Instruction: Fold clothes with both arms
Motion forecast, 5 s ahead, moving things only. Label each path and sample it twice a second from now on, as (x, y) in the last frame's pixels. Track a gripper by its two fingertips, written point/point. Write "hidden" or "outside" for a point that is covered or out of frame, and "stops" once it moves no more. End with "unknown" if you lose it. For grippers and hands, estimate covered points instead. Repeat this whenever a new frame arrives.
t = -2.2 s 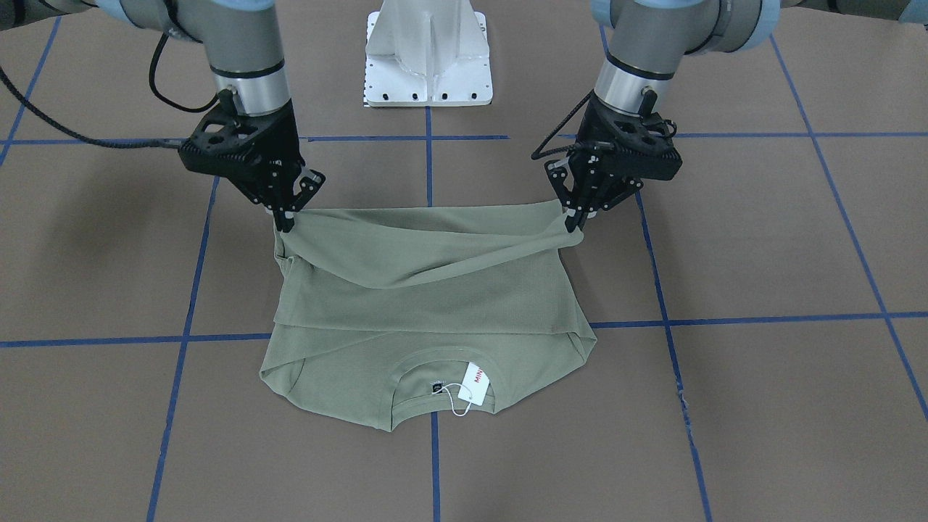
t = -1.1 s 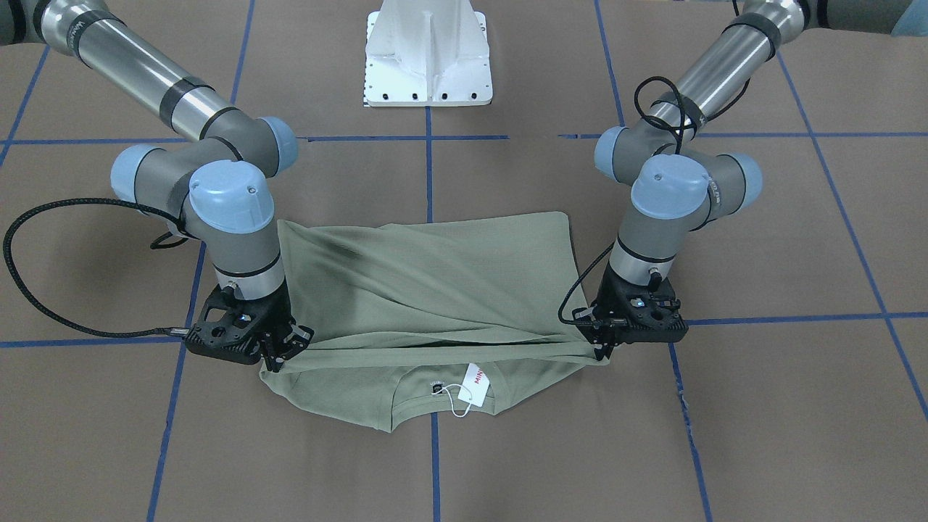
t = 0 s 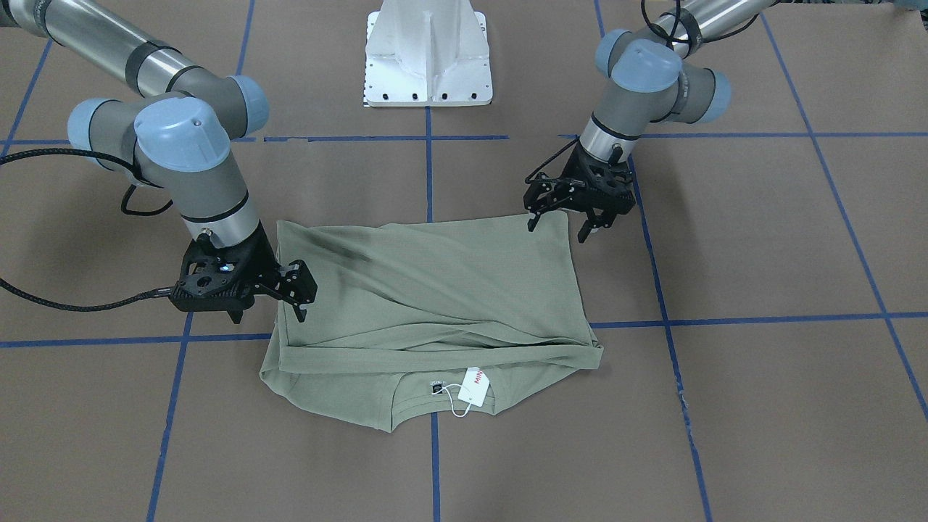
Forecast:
olive green T-shirt: (429, 318) (429, 318) (431, 318) (434, 318) (461, 324) (518, 340) (537, 356) (556, 373) stops
robot's left gripper: (578, 241)/(532, 230) (569, 225)/(529, 218) (567, 225)/(534, 219) (549, 223)/(547, 223) (604, 254)/(601, 253) (689, 360)/(687, 359) (730, 448)/(725, 448) (731, 408)/(683, 396) (723, 379)/(666, 365) (716, 376)/(660, 362) (715, 375)/(660, 362)
robot's right gripper: (301, 319)/(243, 320) (304, 316)/(246, 318) (305, 316)/(247, 318) (306, 315)/(248, 317) (312, 311)/(254, 314) (322, 303)/(264, 307) (337, 290)/(281, 295) (408, 289)/(354, 290) (435, 294)/(401, 286) stops

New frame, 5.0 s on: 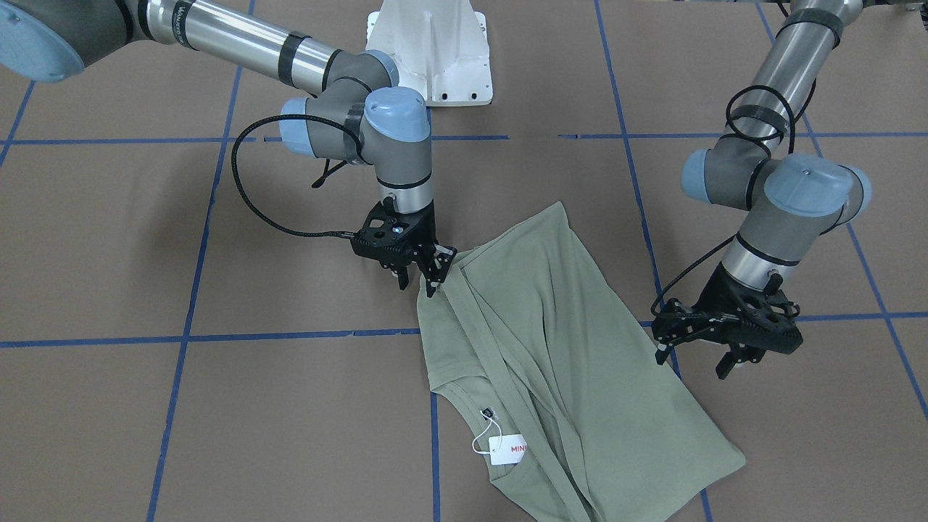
olive green T-shirt: (561, 377) (561, 377) (561, 377) (561, 376) (560, 375) (541, 355) (506, 320) (471, 284) stops
robot's right gripper: (431, 295)/(405, 288) (432, 293)/(409, 287) (432, 290)/(412, 285) (429, 289)/(416, 286) (423, 285)/(423, 284) (400, 228)/(399, 228) (387, 149)/(387, 149) (389, 136)/(376, 135) (423, 154)/(375, 155) (460, 209)/(418, 209) (458, 244)/(438, 243)

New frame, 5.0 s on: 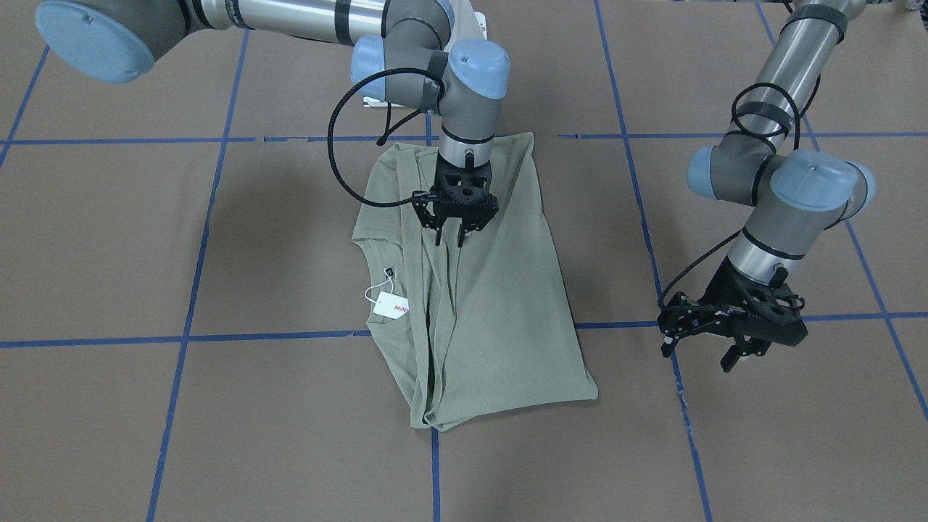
robot's right gripper: (458, 245)/(438, 244) (458, 257)/(440, 256) (454, 258)/(443, 258) (452, 258)/(441, 257) (447, 260)/(436, 259) (443, 262)/(434, 262) (432, 270)/(432, 270) (377, 271)/(376, 271) (373, 258)/(357, 259) (423, 207)/(374, 209) (432, 183)/(387, 183)

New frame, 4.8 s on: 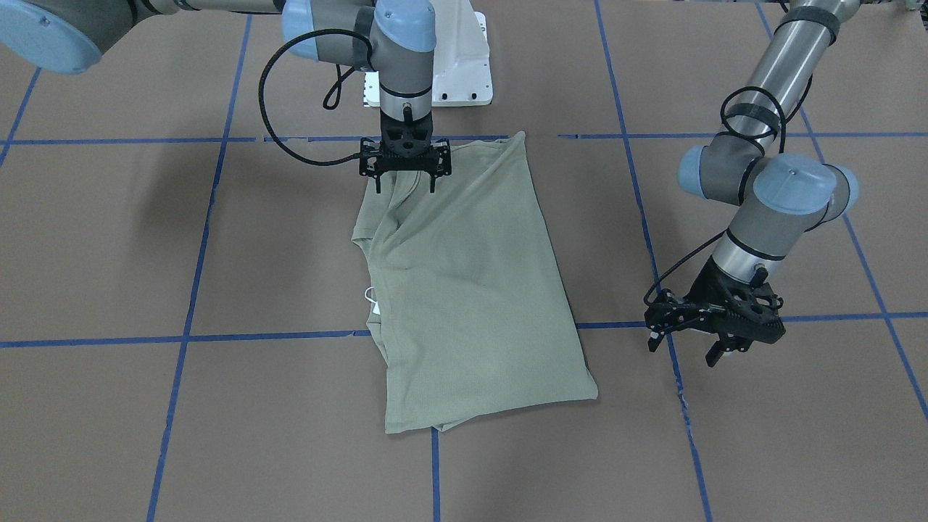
robot's left gripper: (705, 363)/(652, 349) (704, 363)/(651, 349) (704, 362)/(651, 348) (702, 362)/(649, 348) (702, 362)/(649, 347) (701, 362)/(648, 347) (694, 356)/(641, 341) (677, 291)/(627, 274) (604, 194)/(560, 183) (552, 158)/(516, 157) (540, 143)/(504, 144)
robot's right gripper: (429, 191)/(381, 191) (431, 183)/(396, 183) (423, 181)/(397, 182) (406, 182)/(404, 182) (385, 176)/(384, 176) (368, 177)/(364, 177) (392, 157)/(359, 158) (407, 145)/(359, 154) (399, 154)/(353, 159) (388, 165)/(343, 166) (385, 168)/(341, 169)

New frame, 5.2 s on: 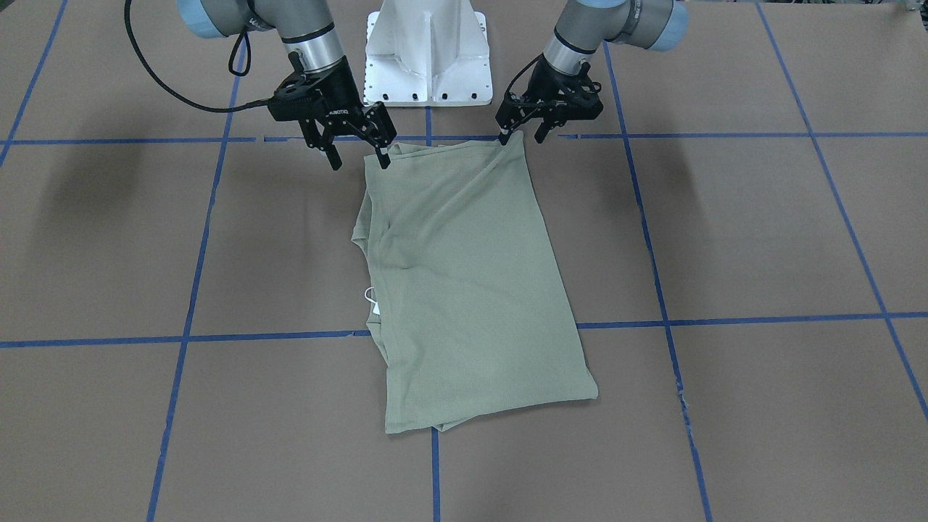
olive green T-shirt: (468, 287) (468, 287) (468, 287) (468, 287) (468, 287) (468, 287) (468, 287) (468, 287) (468, 287) (468, 288) (463, 267)
robot's left gripper: (536, 142)/(502, 143) (527, 142)/(499, 143) (512, 146)/(507, 147) stops
robot's right gripper: (385, 169)/(341, 170) (385, 169)/(340, 170) (383, 173)/(340, 173) (384, 170)/(351, 163) (392, 166)/(358, 157) (406, 173)/(374, 164) (405, 176)/(374, 167) (405, 178)/(377, 169) (405, 179)/(380, 171) (402, 182)/(390, 178) (396, 180)/(393, 179)

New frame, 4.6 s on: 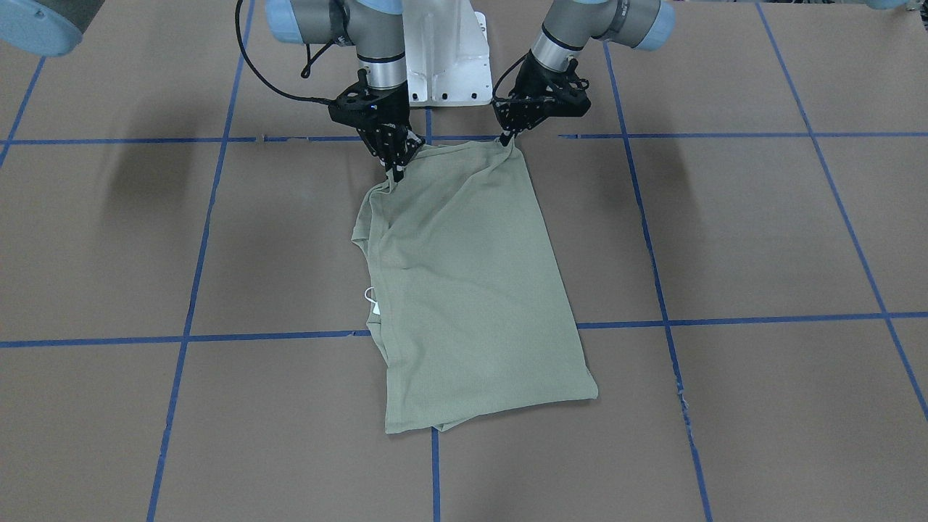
olive green T-shirt: (468, 289) (461, 260) (454, 232) (453, 229) (453, 235) (455, 240) (457, 245) stops
robot's left gripper: (505, 145)/(504, 145) (504, 142)/(502, 142) (502, 87)/(500, 87) (504, 22)/(503, 21) (495, 108)/(494, 108) (528, 210)/(526, 210) (544, 255)/(543, 256) (547, 260)/(540, 260) (569, 260)/(531, 256) (580, 258)/(528, 252) (580, 258)/(529, 252)
robot's right gripper: (399, 182)/(392, 179) (395, 176)/(392, 175) (376, 120)/(373, 119) (362, 62)/(359, 61) (380, 135)/(376, 134) (389, 219)/(385, 217) (392, 264)/(388, 262) (389, 274)/(381, 271) (409, 268)/(369, 258) (426, 254)/(381, 242) (409, 255)/(402, 253)

